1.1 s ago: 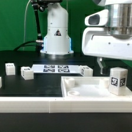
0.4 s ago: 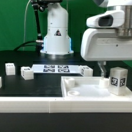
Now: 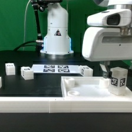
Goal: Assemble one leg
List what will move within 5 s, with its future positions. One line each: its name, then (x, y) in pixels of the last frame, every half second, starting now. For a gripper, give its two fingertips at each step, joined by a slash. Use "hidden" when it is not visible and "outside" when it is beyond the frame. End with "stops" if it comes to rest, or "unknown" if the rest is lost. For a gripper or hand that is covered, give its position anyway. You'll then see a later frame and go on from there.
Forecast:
gripper: (108, 78)/(129, 76) (114, 77)/(124, 77) (113, 77)/(125, 78) (111, 77)/(122, 79) (108, 75)/(131, 80) (107, 77)/outside (108, 79)/(129, 77) (110, 79)/(124, 78) (111, 79)/(122, 79) (112, 78)/(124, 79) (112, 77)/(125, 80)

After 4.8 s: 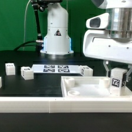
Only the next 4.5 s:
white table leg with markers: (118, 82) (118, 82) (118, 82) (118, 82) (118, 82) (117, 82) (116, 82) (115, 82) (113, 82) (111, 81)
white square tabletop: (94, 88) (94, 88) (94, 88) (94, 88) (94, 88) (94, 88) (93, 88) (93, 87) (91, 87) (89, 87)
gripper: (113, 77)/(124, 80) (108, 76)/(131, 81) (108, 77)/outside (110, 79)/outside (108, 80)/(126, 78) (113, 80)/(121, 79) (110, 79)/(122, 79) (109, 79)/(121, 80) (100, 77)/(121, 81) (98, 77)/(123, 82)

